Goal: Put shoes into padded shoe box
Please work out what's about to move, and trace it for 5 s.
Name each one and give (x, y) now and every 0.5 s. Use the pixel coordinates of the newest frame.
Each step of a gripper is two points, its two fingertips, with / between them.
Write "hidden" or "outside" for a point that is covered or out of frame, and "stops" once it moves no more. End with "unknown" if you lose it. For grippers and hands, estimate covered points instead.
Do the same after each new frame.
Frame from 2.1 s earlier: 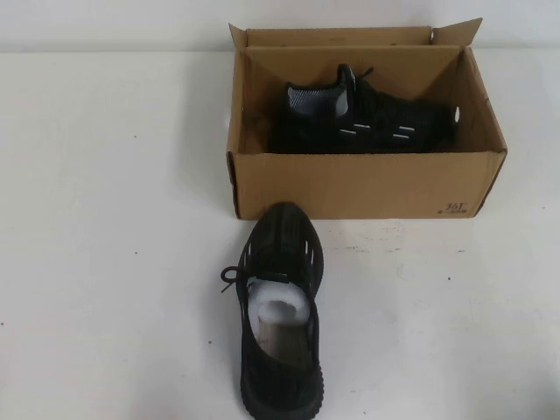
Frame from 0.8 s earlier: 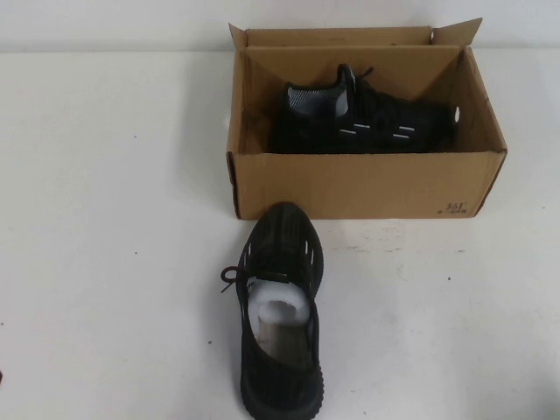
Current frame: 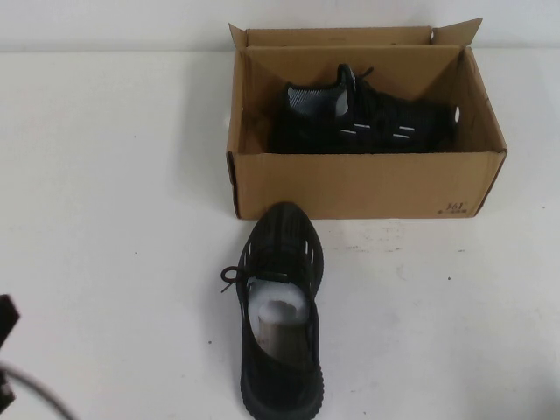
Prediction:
black shoe with white stuffing: (280, 312) (280, 312) (280, 312) (280, 312) (280, 312) (280, 312) (280, 312) (273, 313) (278, 300) (311, 226) (354, 119)
robot's left gripper: outside (83, 238)/(83, 238) (248, 242)/(248, 243) (273, 263)/(272, 295) (269, 261)/(266, 289) (276, 248)/(274, 276) (272, 262)/(270, 287) (271, 274)/(271, 276) (271, 234)/(271, 236) (297, 157)/(298, 158) (326, 59)/(328, 59)

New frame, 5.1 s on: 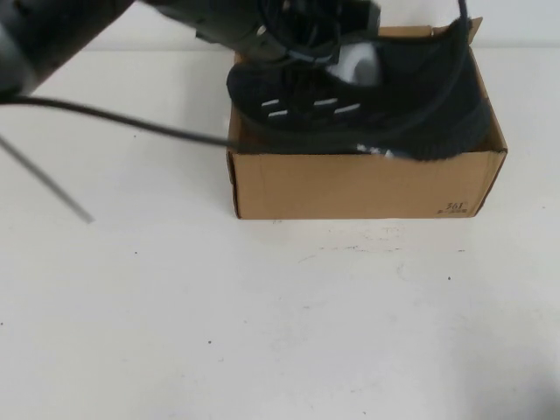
black shoe with white stuffing: (363, 98) (363, 100) (351, 98) (342, 111) (348, 117) (356, 121) (365, 124) (369, 128) (375, 130) (383, 125) (375, 132)
robot's left gripper: (333, 45)/(334, 44) (349, 48)/(350, 48) (345, 56)/(347, 55) (346, 67)/(347, 67) (364, 72)/(365, 72) (372, 83)/(373, 83) (374, 93)/(375, 93) (369, 120)/(370, 120) (395, 85)/(396, 85) (392, 106)/(394, 106) (393, 111)/(394, 111)

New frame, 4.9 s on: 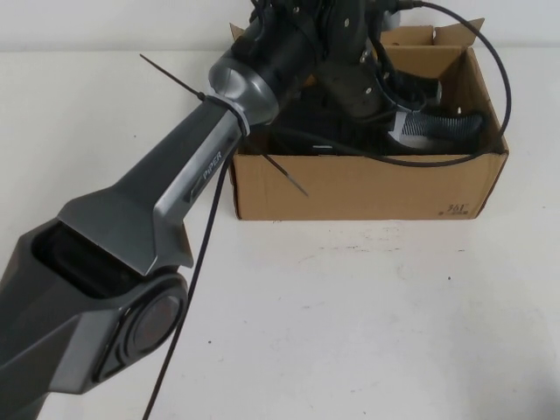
black shoe with white stuffing: (374, 134) (377, 125) (378, 122) (370, 137) (371, 138) (372, 139) (373, 139) (373, 139) (374, 138) (380, 137) (389, 137)
robot's left gripper: (390, 120)/(391, 120) (383, 81)/(384, 81) (380, 79)/(381, 79) (395, 136)/(396, 136) (402, 136)/(405, 136) (405, 110)/(433, 112) (413, 110)/(440, 115) (417, 109)/(441, 117) (418, 119)/(425, 122) (433, 107)/(434, 107) (438, 104)/(438, 105)

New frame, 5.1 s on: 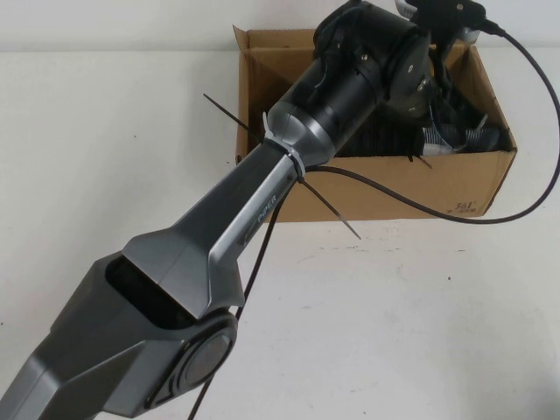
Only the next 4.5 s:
robot's left gripper: (439, 105)/(441, 106) (422, 87)/(461, 102) (391, 80)/(398, 83) (317, 60)/(318, 60) (147, 139)/(147, 139) (90, 191)/(90, 191) (107, 193)/(107, 193) outside outside outside

